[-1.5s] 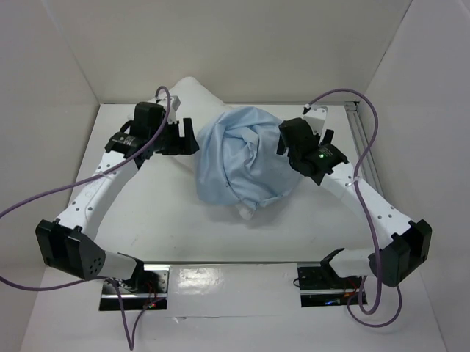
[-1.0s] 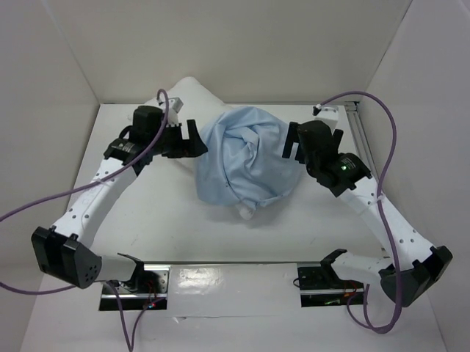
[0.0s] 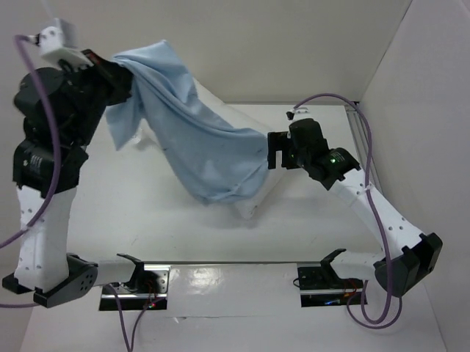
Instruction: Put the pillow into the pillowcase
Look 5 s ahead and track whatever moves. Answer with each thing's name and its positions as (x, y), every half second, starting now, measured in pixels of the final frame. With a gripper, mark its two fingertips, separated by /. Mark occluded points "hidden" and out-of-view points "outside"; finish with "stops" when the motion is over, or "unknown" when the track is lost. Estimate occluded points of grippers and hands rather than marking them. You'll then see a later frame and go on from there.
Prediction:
white pillow: (213, 142) (243, 147) (273, 152) (287, 162) (302, 156) (328, 161) stops
light blue pillowcase: (188, 128) (179, 137) (170, 145) (166, 151) (166, 157) (177, 164) (183, 162) (181, 163) (181, 165) (179, 174) (183, 163)
robot's left gripper: (135, 64)/(135, 64) (115, 63)/(115, 63) (133, 85)/(133, 85) (130, 96)/(130, 96) (136, 104)/(136, 104) (185, 122)/(204, 122) (140, 157)/(159, 148) (173, 173)/(178, 170) (170, 175)/(170, 175) (171, 191)/(171, 191) (148, 141)/(148, 141)
robot's right gripper: (269, 158)/(296, 155) (244, 173)/(261, 169) (324, 158)/(325, 158) (260, 148)/(287, 143) (286, 147)/(286, 147) (257, 145)/(283, 144) (219, 160)/(243, 151) (216, 156)/(239, 148) (196, 128)/(219, 121) (180, 152)/(191, 147) (201, 122)/(201, 122)

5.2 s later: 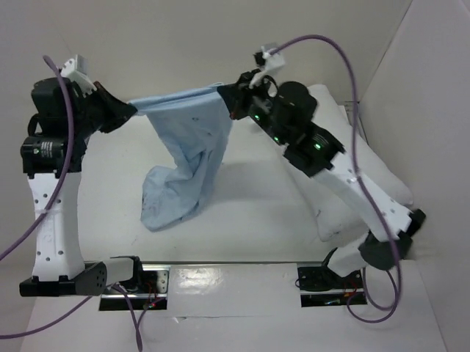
light blue pillowcase: (187, 152) (195, 149) (204, 157) (205, 171) (205, 173) (205, 169) (206, 163) (209, 160) (224, 169) (229, 172) (221, 158)
robot's left gripper: (132, 108)/(132, 108) (109, 88)/(109, 88) (139, 91)/(150, 84) (153, 197)/(168, 191) (175, 217)/(179, 215) (177, 179)/(177, 179) (178, 175)/(178, 175) (176, 170)/(176, 170) (167, 155)/(167, 155) (185, 199)/(199, 196) (194, 220)/(208, 217)
robot's right gripper: (221, 87)/(221, 87) (245, 79)/(245, 79) (216, 62)/(235, 59) (219, 155)/(242, 150) (202, 212)/(219, 207) (226, 187)/(226, 187) (192, 213)/(215, 203) (221, 193)/(221, 193) (259, 179)/(269, 178) (243, 180)/(269, 178) (232, 206)/(255, 201)

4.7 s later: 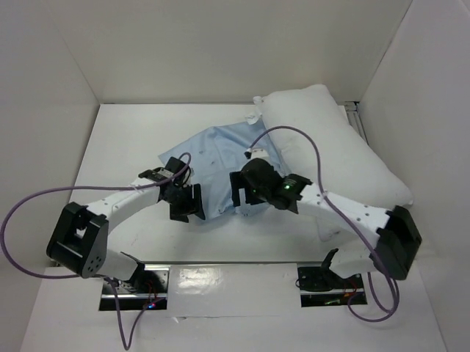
light blue pillowcase: (229, 172) (215, 148) (201, 124) (191, 116) (199, 144) (207, 170) (206, 170) (190, 170) (173, 170) (169, 168) (167, 168)
robot's left gripper: (188, 220)/(204, 217) (204, 217)/(204, 217) (185, 144)/(185, 144) (112, 111)/(112, 111) (138, 190)/(153, 177) (136, 164)/(152, 153) (141, 155)/(155, 145) (133, 145)/(133, 145) (113, 138)/(125, 125) (145, 140)/(168, 133) (190, 190)/(207, 193)
robot's right gripper: (233, 197)/(258, 193) (240, 207)/(245, 205) (245, 135)/(245, 135) (263, 101)/(263, 101) (256, 150)/(269, 151) (232, 176)/(255, 173) (249, 200)/(272, 200) (246, 197)/(264, 198) (236, 177)/(255, 178) (246, 167)/(271, 168) (255, 176)/(280, 177)

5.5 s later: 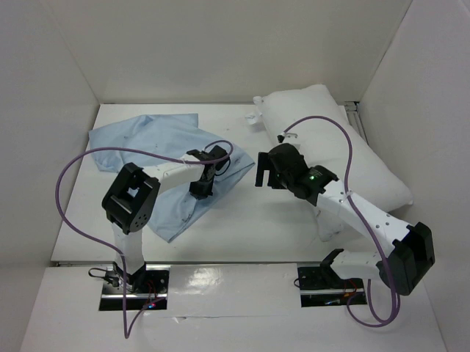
white pillow: (328, 161) (328, 161) (330, 158) (300, 177) (288, 185) (291, 189) (298, 202) (294, 205) (285, 192) (278, 191) (269, 186)
light blue pillowcase: (167, 168) (167, 166) (167, 165) (164, 166) (163, 166) (163, 165) (165, 164) (163, 164) (157, 162) stops
robot's left gripper: (197, 197)/(198, 197) (202, 180)/(202, 180) (202, 172)/(202, 172) (188, 156)/(188, 156) (185, 154)/(185, 154) (182, 153)/(182, 153) (175, 147)/(175, 147) (175, 155)/(175, 155) (181, 166)/(181, 166) (182, 175)/(182, 175) (183, 176)/(183, 176)
robot's right gripper: (258, 177)/(284, 179) (276, 148)/(302, 152) (296, 137)/(296, 137) (271, 185)/(287, 184) (227, 156)/(255, 154) (242, 173)/(242, 173) (258, 195)/(258, 195) (240, 200)/(240, 200) (235, 174)/(235, 174) (224, 171)/(224, 171) (216, 162)/(216, 162)

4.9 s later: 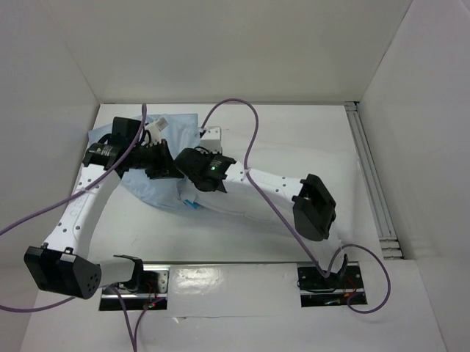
white pillow: (269, 186) (269, 186) (269, 186) (256, 192) (247, 202) (247, 201) (247, 201) (250, 202) (256, 197) (253, 197) (252, 197)
light blue pillowcase: (156, 160) (156, 160) (156, 160) (153, 160) (152, 161) (154, 162) (154, 162) (158, 160) (172, 152) stops
robot's left gripper: (183, 176)/(183, 176) (184, 177)/(184, 177) (190, 177)/(190, 177) (210, 174)/(210, 174) (212, 185)/(220, 185) (202, 129)/(221, 129) (206, 141)/(206, 141) (226, 139)/(226, 139) (257, 163)/(260, 164) (211, 157)/(236, 162) (172, 220)/(196, 219)
robot's right gripper: (217, 163)/(217, 163) (204, 172)/(224, 171) (285, 165)/(312, 176) (281, 181)/(281, 181) (267, 197)/(267, 197) (266, 199)/(266, 199) (266, 199)/(266, 199) (264, 200)/(264, 200) (266, 195)/(266, 195) (271, 195)/(271, 195) (273, 191)/(273, 191)

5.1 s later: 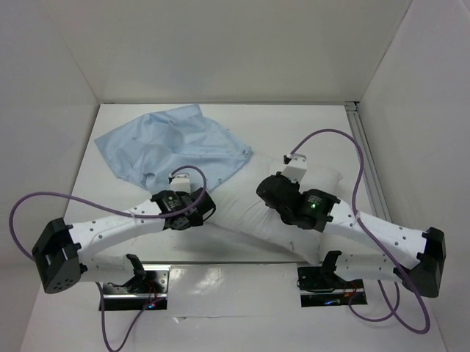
white pillow: (252, 197) (255, 190) (261, 177) (238, 178) (238, 183) (238, 183) (235, 184) (241, 181) (242, 180) (231, 171) (229, 169)
light blue pillowcase: (175, 153) (173, 151) (169, 148) (153, 181) (154, 193) (153, 194) (150, 194) (167, 186) (179, 170) (177, 146) (177, 141)
robot's left gripper: (168, 221)/(192, 218) (170, 206)/(172, 206) (212, 181)/(212, 181) (235, 211)/(235, 211) (222, 146)/(242, 147) (209, 160)/(222, 161) (214, 160)/(214, 160) (280, 157)/(280, 157) (260, 142)/(274, 144) (173, 160)/(197, 160) (175, 193)/(197, 192)
robot's right gripper: (274, 190)/(274, 190) (277, 187)/(277, 187) (281, 167)/(281, 167) (263, 169)/(263, 169) (282, 154)/(308, 163) (296, 166)/(318, 175) (291, 171)/(291, 171) (288, 161)/(288, 161) (284, 198)/(284, 198) (271, 169)/(296, 177) (270, 172)/(295, 178)

